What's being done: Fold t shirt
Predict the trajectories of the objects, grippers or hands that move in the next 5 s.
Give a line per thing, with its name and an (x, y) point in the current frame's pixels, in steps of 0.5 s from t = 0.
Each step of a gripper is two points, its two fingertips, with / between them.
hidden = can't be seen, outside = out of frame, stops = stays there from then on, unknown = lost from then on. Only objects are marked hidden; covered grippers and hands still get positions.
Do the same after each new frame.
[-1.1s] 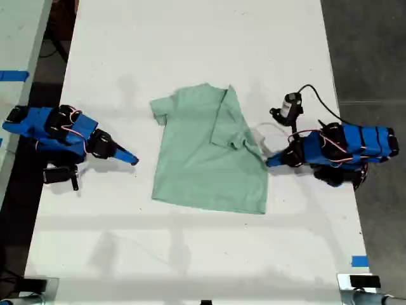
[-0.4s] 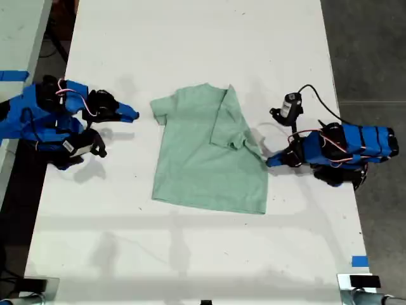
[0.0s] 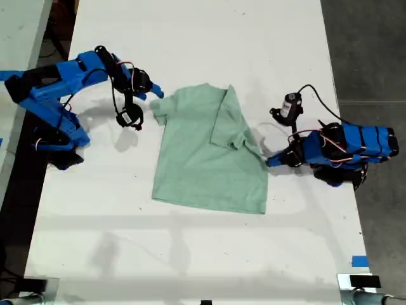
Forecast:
green t-shirt: (209, 153) (209, 153) (199, 152) (202, 155) stops
robot's left gripper: (153, 90)/(163, 89) (156, 102)/(162, 101) (144, 107)/(144, 107) (180, 95)/(180, 95) (197, 111)/(209, 112) (117, 90)/(117, 90) (141, 145)/(145, 143) (139, 152)/(140, 154) stops

